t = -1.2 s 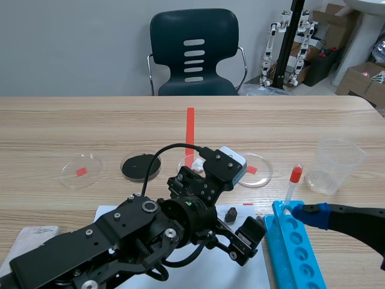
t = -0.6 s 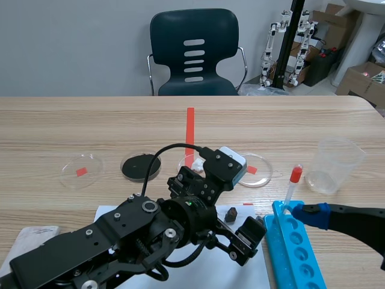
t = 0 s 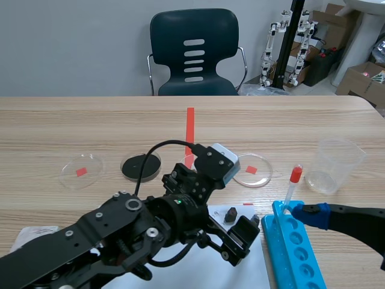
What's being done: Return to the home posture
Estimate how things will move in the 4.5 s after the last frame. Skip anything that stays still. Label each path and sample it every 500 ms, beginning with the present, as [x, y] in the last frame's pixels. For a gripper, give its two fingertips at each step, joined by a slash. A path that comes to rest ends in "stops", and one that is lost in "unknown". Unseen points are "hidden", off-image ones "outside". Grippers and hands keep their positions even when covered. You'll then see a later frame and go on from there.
left gripper: [209, 173]/[256, 216] [142, 169]/[190, 211] [78, 176]/[127, 219] [47, 188]/[101, 237] [31, 188]/[87, 232] [31, 188]/[87, 232] [31, 188]/[87, 232] [31, 185]/[87, 229] [31, 181]/[88, 225] [31, 181]/[88, 225]

